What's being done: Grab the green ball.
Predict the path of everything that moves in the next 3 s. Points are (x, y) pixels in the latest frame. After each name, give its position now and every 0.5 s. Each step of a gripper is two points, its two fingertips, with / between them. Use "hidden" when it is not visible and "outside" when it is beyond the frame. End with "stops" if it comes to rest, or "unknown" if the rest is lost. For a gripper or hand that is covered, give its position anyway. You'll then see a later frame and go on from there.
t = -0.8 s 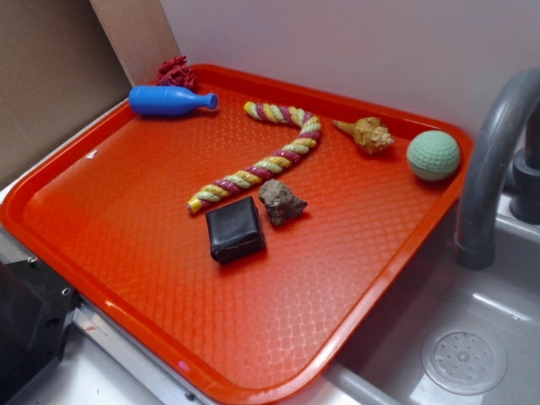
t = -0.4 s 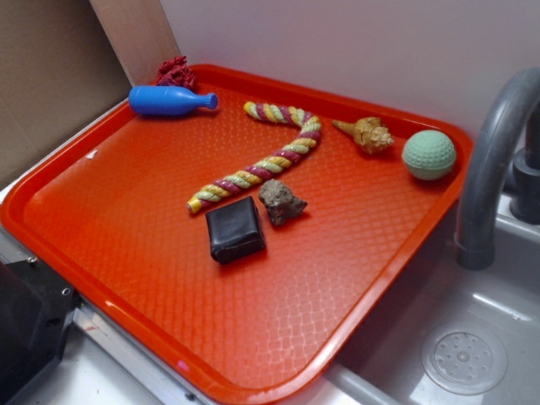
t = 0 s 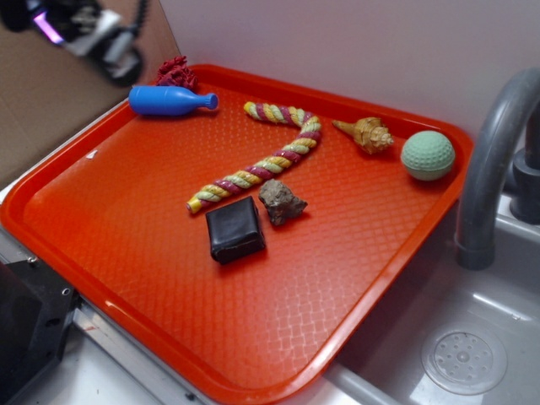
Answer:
robot's right gripper: (100, 34)/(145, 66) (294, 92)/(331, 136) (392, 103)/(433, 145) (422, 109)/(457, 152) (418, 122)/(444, 162) (433, 132)/(448, 153) (425, 135)/(436, 151)

